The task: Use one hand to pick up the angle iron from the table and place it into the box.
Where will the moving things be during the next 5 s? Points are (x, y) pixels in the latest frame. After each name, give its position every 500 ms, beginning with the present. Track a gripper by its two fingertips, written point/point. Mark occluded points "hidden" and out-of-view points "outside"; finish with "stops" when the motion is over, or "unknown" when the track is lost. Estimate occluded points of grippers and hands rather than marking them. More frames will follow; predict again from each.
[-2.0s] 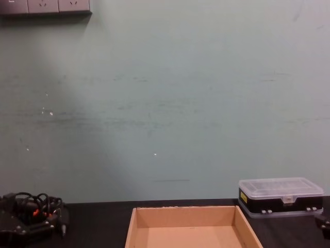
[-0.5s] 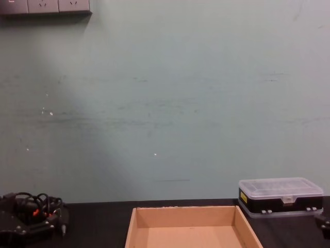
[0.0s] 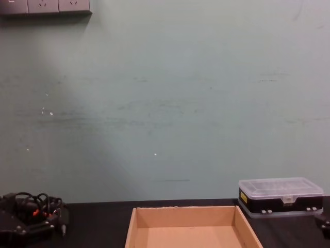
robot's right gripper: (319, 221)/outside (317, 217)/outside outside outside outside outside outside outside outside outside outside

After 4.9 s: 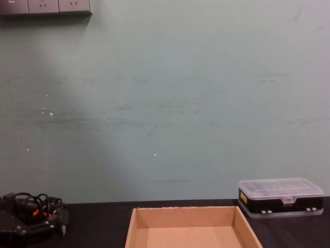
silver angle bracket: hidden hidden hidden (272, 187) (246, 180) (226, 196) (211, 219) (206, 237) stops
robot's right gripper: outside outside outside (257, 182)/(273, 179) (231, 176)/(247, 172) (211, 195)/(226, 190) (197, 214)/(212, 208) (192, 215)/(216, 206) (188, 217)/(221, 204) (206, 208)/(238, 194) (251, 244)/(273, 221)

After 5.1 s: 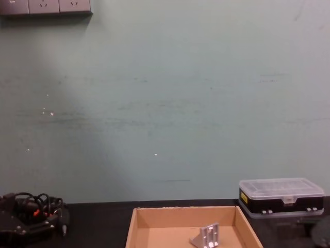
robot's right gripper: outside/(278, 230) outside outside outside outside outside outside outside outside outside (194, 207)/(203, 196)

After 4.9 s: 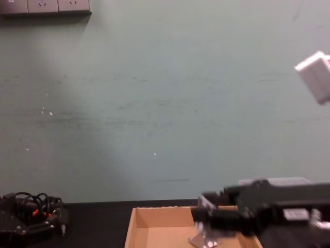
silver angle bracket: (211, 220) (205, 208) (201, 229) (193, 243) (192, 247) stops
robot's right gripper: (197, 221)/(205, 207) (188, 199)/(199, 191) (183, 223)/(194, 214) (181, 224)/(196, 212) (176, 229)/(202, 208) (175, 226)/(202, 204) (173, 217)/(196, 193) outside outside outside outside

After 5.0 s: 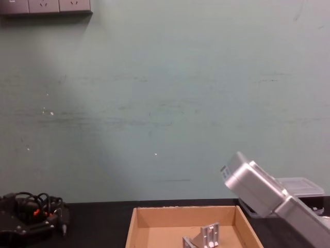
silver angle bracket: hidden hidden hidden hidden hidden (154, 239) (178, 191) (192, 184) (191, 202) (181, 225) (175, 240)
robot's right gripper: outside outside outside outside outside outside (175, 174)/(178, 172) (188, 179)/(190, 177) (185, 197)/(188, 195) (182, 209)/(184, 207) (175, 211)/(186, 204)

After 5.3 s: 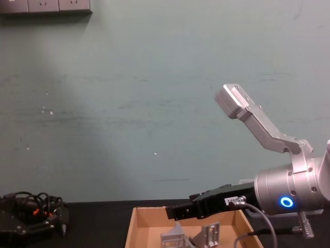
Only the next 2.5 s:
robot's right gripper: (170, 213)/(191, 202) (164, 201)/(193, 187) (184, 166)/(215, 152) (221, 176)/(256, 156) stops

